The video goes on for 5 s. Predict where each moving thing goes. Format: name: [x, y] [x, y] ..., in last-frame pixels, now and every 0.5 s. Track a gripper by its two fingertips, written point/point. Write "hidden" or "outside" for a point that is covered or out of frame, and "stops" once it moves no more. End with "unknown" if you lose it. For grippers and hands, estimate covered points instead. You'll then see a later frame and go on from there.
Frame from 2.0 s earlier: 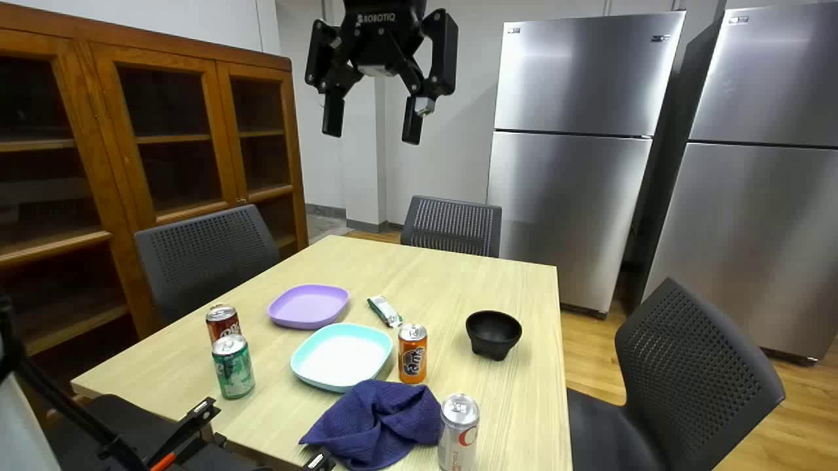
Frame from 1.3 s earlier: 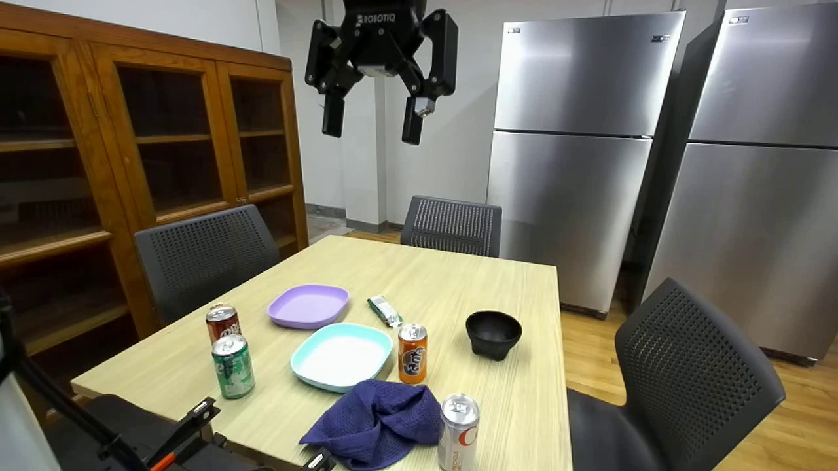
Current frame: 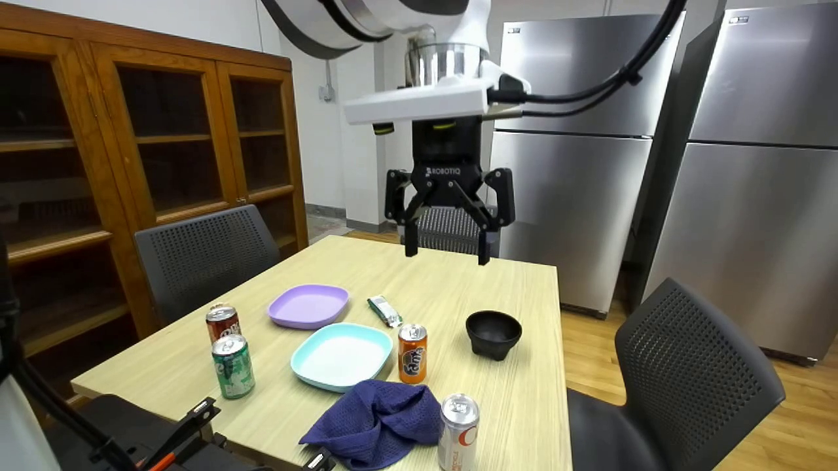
gripper: [484, 262]/[416, 256] [498, 318]/[432, 310] [509, 361]/[443, 355] [506, 399]/[441, 392] [502, 409]/[440, 403] [496, 406]/[436, 402] [496, 407]/[436, 403] [496, 408]/[436, 404] [496, 415]/[437, 410] [501, 423]/[443, 419] [494, 431]/[436, 428]

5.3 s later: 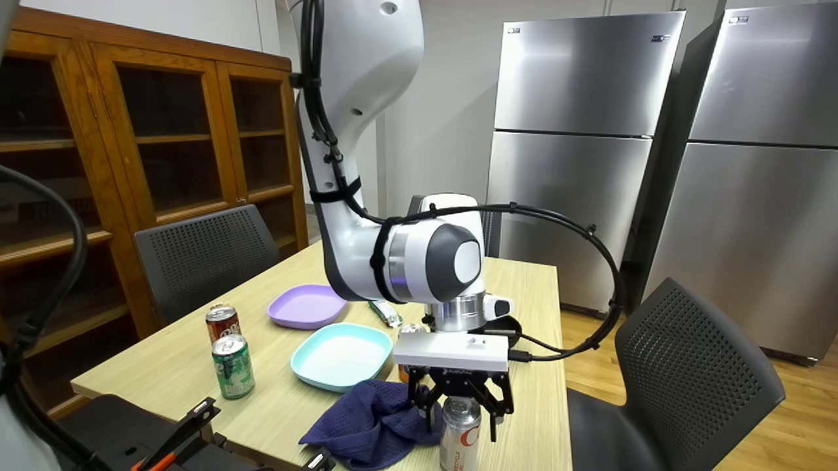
silver Diet Coke can: [460, 436] [460, 436] [462, 435] [461, 428] [446, 407] [408, 375] [364, 351] [348, 341] [353, 337] [359, 340] [360, 347]
gripper: [491, 437]/[433, 433] [494, 440]/[435, 436] [487, 442]/[445, 439] [486, 443]/[445, 440] [473, 419]/[432, 419] [432, 376]/[391, 381] [383, 349]/[347, 359] [365, 338]/[330, 347] [370, 336]/[338, 345] [377, 337]/[348, 346] [377, 347]/[347, 356]

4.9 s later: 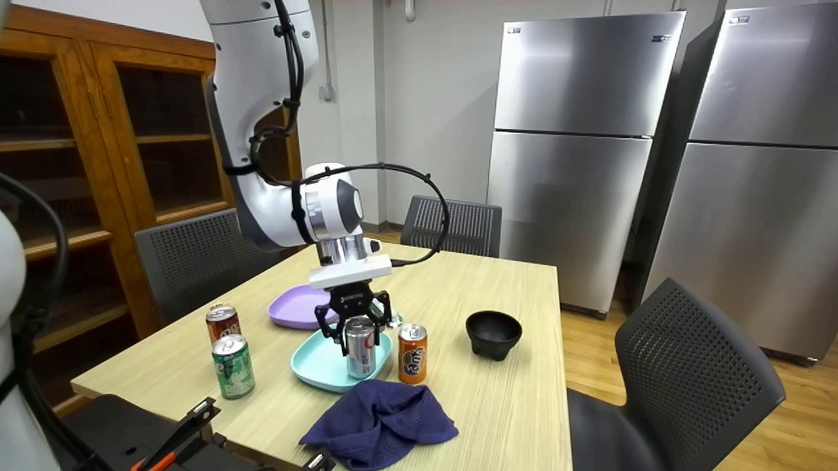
gripper: [377, 345]/[347, 354] [376, 347]/[347, 356] [374, 347]/[345, 357] [373, 351]/[338, 362] [375, 340]/[331, 356] [382, 318]/[338, 334] [408, 315]/[362, 324] [436, 313]/[390, 314] stops

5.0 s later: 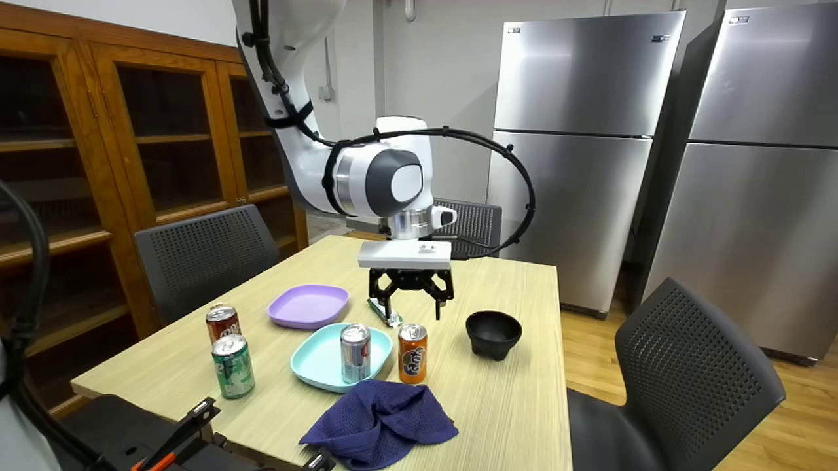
orange Fanta can: [412, 353] [412, 353] [412, 353] [412, 353] [412, 353] [411, 350] [404, 336] [397, 322] [383, 311] [353, 309] [349, 318]
gripper: [437, 317]/[391, 318] [434, 324]/[390, 325] [436, 332]/[392, 333] [435, 341]/[392, 341] [435, 344]/[392, 344] [435, 344]/[396, 344] [430, 346]/[401, 346] [426, 326]/[398, 328] [396, 300]/[368, 303] [366, 299]/[339, 304] [363, 309]/[336, 314]

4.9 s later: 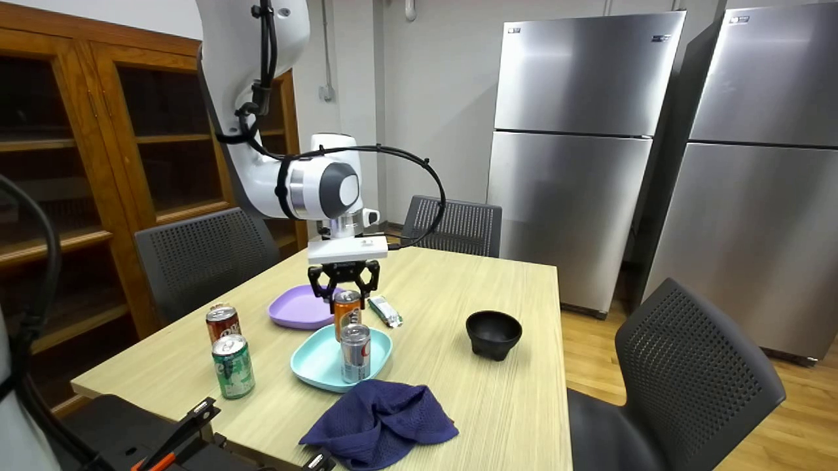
gripper: [362, 307]/[334, 312] [365, 313]/[338, 318] [369, 311]/[332, 318] [372, 306]/[332, 313] [372, 293]/[331, 302] [367, 290]/[325, 300] [366, 290]/[324, 301] [366, 292]/[324, 300] [340, 287]/[296, 291] [309, 287]/[264, 288] [280, 288]/[234, 288]

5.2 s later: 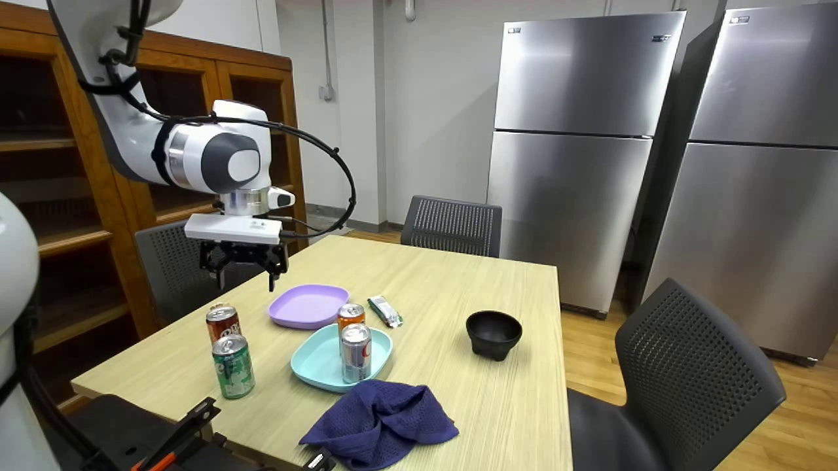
gripper: [271, 288]/[224, 288] [250, 290]/[202, 291] [243, 298]/[196, 301] [249, 310]/[203, 313] [252, 318]/[207, 321] [252, 320]/[207, 322] [251, 323]/[205, 325] [250, 323]/[205, 326] [245, 325]/[199, 328] [242, 328]/[199, 332] [236, 331]/[205, 334]

